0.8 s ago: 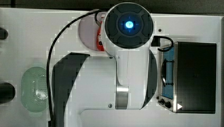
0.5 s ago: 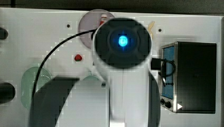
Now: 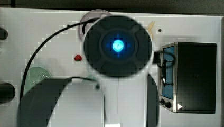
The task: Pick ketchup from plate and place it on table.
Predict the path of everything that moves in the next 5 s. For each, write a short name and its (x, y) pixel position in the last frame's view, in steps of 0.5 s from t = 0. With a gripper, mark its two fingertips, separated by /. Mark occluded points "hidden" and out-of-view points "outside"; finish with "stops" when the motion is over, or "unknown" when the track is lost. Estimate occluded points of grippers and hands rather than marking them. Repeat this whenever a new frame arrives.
red ketchup bottle: (102, 34) hidden hidden (102, 34) (100, 33) (100, 32) (104, 29) (116, 27) (130, 47) (125, 65) (120, 66)
robot gripper: (99, 53)/(131, 53) (98, 37)/(121, 38) (96, 29)/(113, 30) (93, 33)/(108, 33) (95, 34)/(105, 34) (96, 34)/(104, 34) (99, 31)/(109, 32) (109, 30)/(122, 33) (124, 49)/(136, 53) (120, 66)/(130, 68) (116, 67)/(125, 69)

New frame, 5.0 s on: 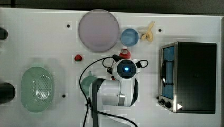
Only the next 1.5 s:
robot gripper: (116, 67)/(125, 69) (113, 70)/(129, 73) (112, 64)/(133, 68) (110, 59)/(137, 64)

